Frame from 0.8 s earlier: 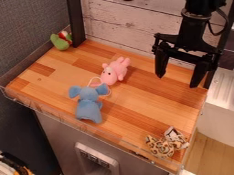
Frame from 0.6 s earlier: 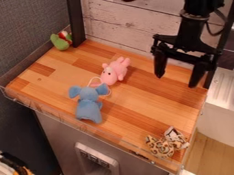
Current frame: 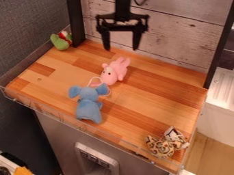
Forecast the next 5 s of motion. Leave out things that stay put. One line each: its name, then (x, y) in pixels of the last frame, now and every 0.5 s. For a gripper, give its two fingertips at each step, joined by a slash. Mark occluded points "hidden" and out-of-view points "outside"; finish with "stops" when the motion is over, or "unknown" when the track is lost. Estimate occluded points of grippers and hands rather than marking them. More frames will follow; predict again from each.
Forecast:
black robot gripper: (107, 50)/(135, 50) (85, 36)/(109, 37) (72, 27)/(94, 30) (72, 28)/(95, 30) (72, 29)/(95, 30) (73, 28)/(95, 30) (73, 28)/(95, 30) (73, 28)/(96, 30) stops

